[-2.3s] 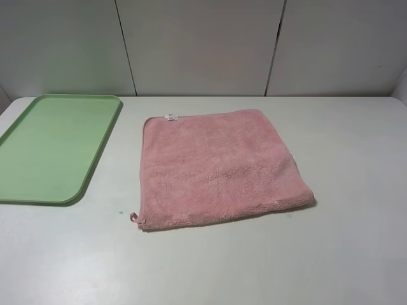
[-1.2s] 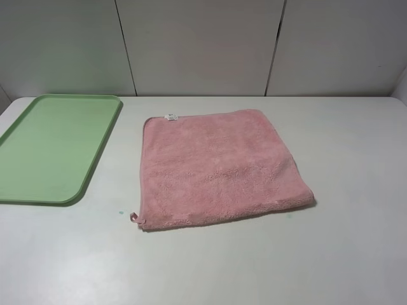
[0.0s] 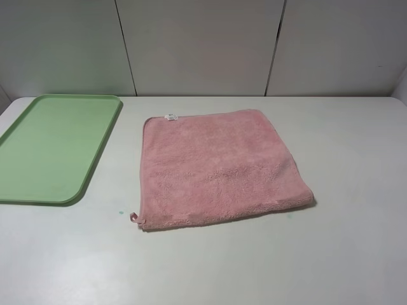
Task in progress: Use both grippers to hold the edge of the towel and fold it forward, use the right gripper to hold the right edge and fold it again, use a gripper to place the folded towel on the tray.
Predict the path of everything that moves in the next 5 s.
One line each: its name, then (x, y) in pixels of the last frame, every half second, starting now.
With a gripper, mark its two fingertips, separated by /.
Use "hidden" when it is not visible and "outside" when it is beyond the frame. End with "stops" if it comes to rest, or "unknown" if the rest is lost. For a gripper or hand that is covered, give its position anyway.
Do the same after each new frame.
left gripper: outside outside outside outside (13, 247)/(4, 178) (41, 243)/(33, 178) (76, 242)/(69, 182) (106, 248)/(104, 191) (132, 250)/(131, 197) (153, 249)/(150, 199) (157, 246)/(157, 198)
right gripper: outside outside outside (376, 179)/(398, 103) (347, 188)/(352, 123) (325, 194)/(321, 137) (314, 194)/(311, 142) (306, 198)/(303, 148) (302, 201)/(298, 152) (299, 201)/(296, 152) (294, 201)/(294, 152)

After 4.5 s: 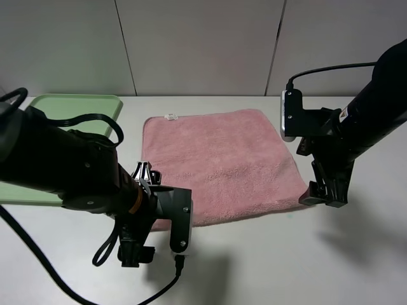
left gripper: (154, 248)/(151, 199) (158, 246)/(157, 197) (159, 245)/(159, 197) (159, 245)/(159, 197) (160, 245)/(159, 197) (160, 245)/(160, 197) (161, 243)/(160, 200) (159, 234)/(158, 206) (156, 228)/(156, 211) (154, 224)/(154, 215) (153, 220)/(153, 213)
right gripper: (299, 201)/(296, 152) (294, 201)/(294, 152) (292, 210)/(291, 162) (291, 218)/(292, 173) (289, 224)/(292, 181) (286, 222)/(289, 181) (283, 215)/(286, 182) (281, 206)/(282, 185) (280, 201)/(281, 188) (281, 199)/(283, 191) (283, 200)/(286, 192)

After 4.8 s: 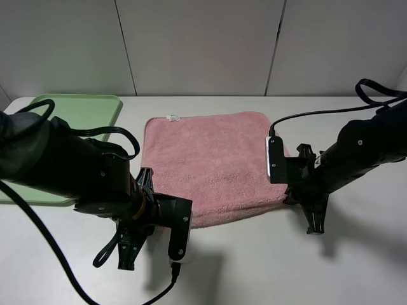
pink towel: (217, 168) (218, 165) (219, 161) (220, 155) (220, 152) (221, 152) (223, 158) (224, 161) (220, 161) (213, 164) (210, 168)
left gripper: (153, 224)/(153, 216) (153, 214)/(153, 206) (151, 200)/(151, 193) (149, 177)/(149, 171) (149, 164)/(149, 158) (140, 154)/(140, 148) (129, 146)/(130, 140) (123, 146)/(124, 139) (123, 142)/(124, 136) (127, 139)/(127, 133) (134, 140)/(135, 134)
right gripper: (283, 201)/(285, 193) (284, 196)/(287, 188) (286, 190)/(289, 182) (289, 182)/(293, 174) (292, 174)/(295, 166) (294, 168)/(298, 160) (302, 164)/(307, 155) (307, 159)/(312, 151) (300, 154)/(305, 146) (287, 151)/(291, 143) (276, 152)/(280, 143)

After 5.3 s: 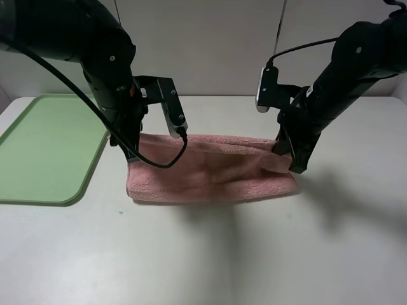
pink towel: (209, 168) (211, 165) (213, 164) (215, 166) (217, 166) stops
left gripper: (138, 140)/(139, 134) (141, 137)/(142, 131) (142, 137)/(144, 129) (144, 141)/(147, 128) (143, 145)/(151, 130) (141, 147)/(154, 135) (139, 148)/(155, 137) (142, 146)/(159, 135) (142, 146)/(160, 135) (121, 131)/(143, 123) (100, 116)/(126, 112)
right gripper: (272, 151)/(275, 143) (273, 145)/(277, 138) (274, 142)/(279, 133) (275, 142)/(280, 131) (273, 142)/(281, 130) (268, 140)/(282, 134) (266, 140)/(283, 139) (268, 144)/(285, 143) (266, 140)/(283, 140) (266, 144)/(284, 144) (266, 148)/(284, 148)

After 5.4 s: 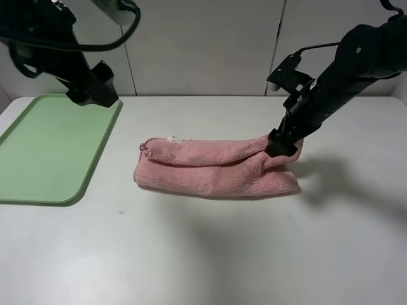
left gripper: (84, 104)/(113, 103) (61, 106)/(82, 99) (39, 108)/(50, 96) (33, 108)/(43, 95) stops
right gripper: (266, 152)/(285, 151) (267, 155)/(286, 153) (268, 158)/(287, 156) (265, 162)/(284, 158) (257, 161)/(275, 159) (245, 161)/(261, 162) (232, 166)/(246, 168) (225, 170)/(238, 173) (220, 155)/(234, 158) (221, 135)/(235, 139) (228, 115)/(242, 122)

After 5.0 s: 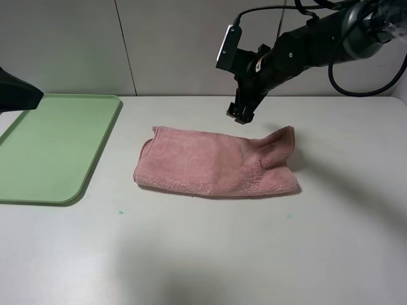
pink towel: (216, 163) (216, 163) (216, 163) (216, 163) (216, 163) (216, 163) (216, 163) (218, 162) (220, 161) (222, 163) (226, 165)
right gripper: (227, 114)/(240, 121) (240, 126)/(262, 131) (253, 138)/(284, 142) (267, 150)/(306, 153) (266, 162)/(304, 163) (264, 167)/(301, 169) (262, 164)/(299, 169) (265, 154)/(288, 169) (266, 147)/(279, 169) (269, 148)/(282, 170) (275, 149)/(288, 170)

